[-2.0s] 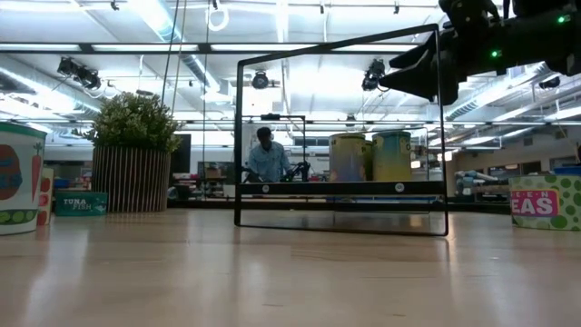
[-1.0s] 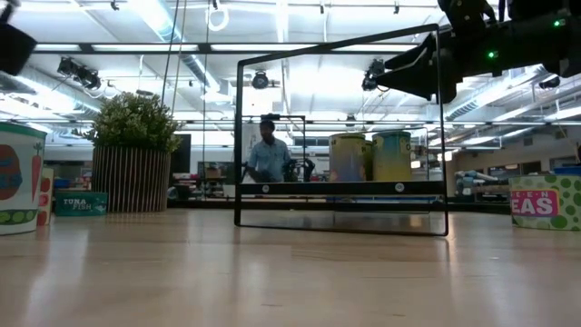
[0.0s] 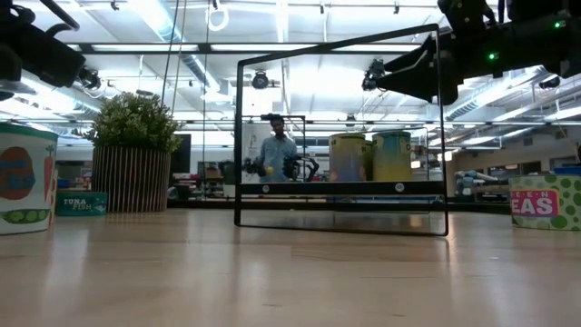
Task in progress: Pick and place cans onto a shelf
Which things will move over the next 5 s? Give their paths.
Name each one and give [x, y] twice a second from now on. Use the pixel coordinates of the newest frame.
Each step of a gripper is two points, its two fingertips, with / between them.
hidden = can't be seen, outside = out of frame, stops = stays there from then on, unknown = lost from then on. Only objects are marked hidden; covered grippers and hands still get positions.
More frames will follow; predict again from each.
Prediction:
white mixed vegetables can: [9, 178] [9, 178] [44, 180] [46, 180] [56, 181] stops
robot's left gripper: outside outside outside outside outside outside outside [37, 98]/[51, 64] outside outside [38, 156]/[28, 162]

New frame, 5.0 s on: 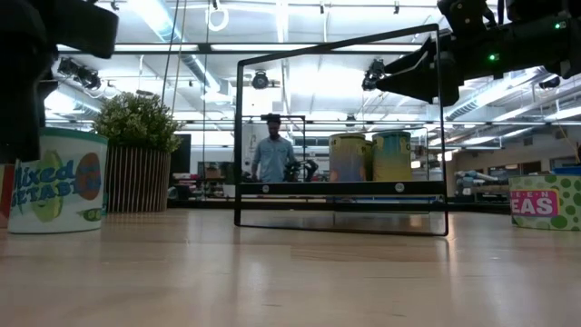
white mixed vegetables can: [59, 181] [60, 181] [76, 173] [195, 105] [288, 121] [320, 148] [330, 153] [334, 153] [332, 155] stops
robot's left gripper: [38, 156]/[28, 162] [58, 165]/[58, 171] [68, 160]/[78, 165] [181, 96]/[205, 91] [275, 118]/[299, 112] [306, 146]/[328, 144] [317, 147]/[336, 146] [319, 147]/[341, 145] [318, 146]/[342, 145] [319, 134]/[339, 131] [324, 119]/[332, 116]
robot's right gripper: [377, 84]/[385, 69] [377, 84]/[385, 69] [378, 88]/[385, 72] [377, 90]/[378, 74] [391, 98]/[389, 77] [397, 113]/[394, 95] [400, 118]/[396, 101] stops

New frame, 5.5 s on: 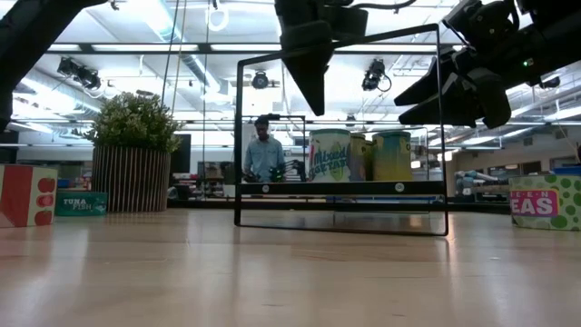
robot's left gripper: [319, 115]/[319, 117] [311, 117]/[313, 119] [313, 116]/[304, 118] [321, 125]/[317, 124] [324, 135]/[322, 133] [323, 136]/[321, 135] [331, 128]/[330, 129] [299, 75]/[295, 69] [245, 23]/[242, 12] [149, 67]/[147, 59] [14, 114]/outside

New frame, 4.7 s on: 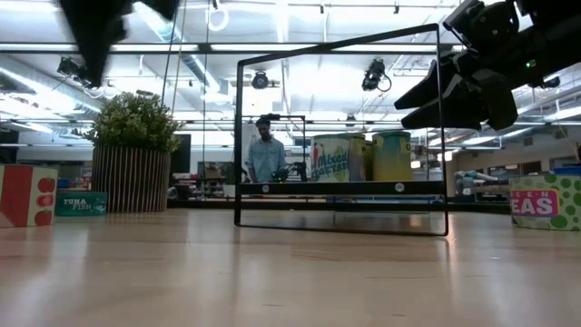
red and white tomatoes can: [20, 195] [20, 195] [22, 195] [50, 181] [94, 158] [218, 102] [296, 122] [312, 149] [324, 160] [332, 158] [330, 158]
robot's left gripper: [101, 86]/[98, 79] outside outside [19, 193]/[30, 194] [85, 162]/[95, 157] [212, 102]/[231, 89] [286, 126]/[311, 116] [294, 156]/[326, 150] [308, 163]/[342, 157] [317, 162]/[349, 154] [312, 161]/[344, 156]
robot's right gripper: [403, 123]/[396, 105] [403, 121]/[396, 105] [402, 121]/[395, 104] [401, 118]/[394, 102] [400, 117]/[394, 101] [421, 112]/[412, 96] [440, 99]/[432, 91] stops

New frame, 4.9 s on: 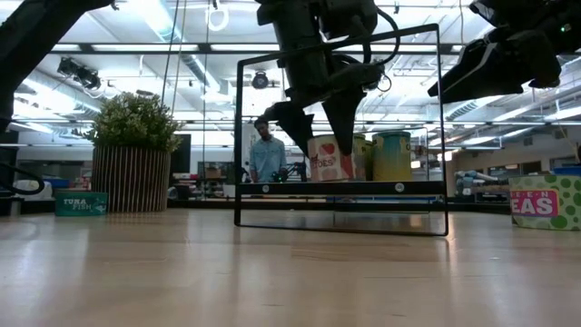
red and white tomatoes can: [330, 158] [327, 160] [318, 164] stops
robot's left gripper: [315, 161]/[347, 155] [310, 161]/[341, 157] [302, 158]/[338, 158] [316, 135]/[345, 133] [280, 125]/[293, 131] [296, 86]/[314, 83] [288, 55]/[306, 42] [271, 51]/[287, 32] [259, 50]/[272, 29] [235, 44]/[245, 13] [235, 50]/[246, 21]
robot's right gripper: [440, 100]/[430, 93] [440, 100]/[430, 93] [441, 99]/[430, 93] [441, 99]/[430, 93] [451, 100]/[431, 97] [451, 107]/[432, 105] [445, 98]/[428, 104] [476, 156]/[462, 154] [516, 175]/[496, 174] [522, 197]/[545, 195] [552, 210]/[560, 206]

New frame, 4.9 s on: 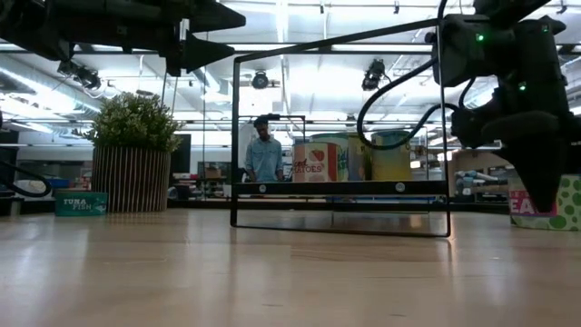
green peas can: [547, 202] [530, 158] [501, 108] [462, 92] [428, 91] [403, 115] [387, 133] [404, 132] [405, 159] [397, 164] [381, 164]
robot's left gripper: [235, 50]/[245, 21] [235, 50]/[246, 21] [235, 56]/[246, 28] [235, 57]/[246, 27] [235, 58]/[246, 27] [235, 60]/[246, 31] [235, 62]/[246, 32] stops
robot's right gripper: [547, 210]/[564, 205] [549, 162]/[533, 165] [523, 112]/[497, 114] [533, 58]/[479, 73] [431, 124]/[385, 115] [407, 147]/[361, 136] [409, 145]/[364, 134] [421, 145]/[378, 135] [426, 172]/[381, 159] [425, 173]/[370, 155] [405, 148]/[355, 125]

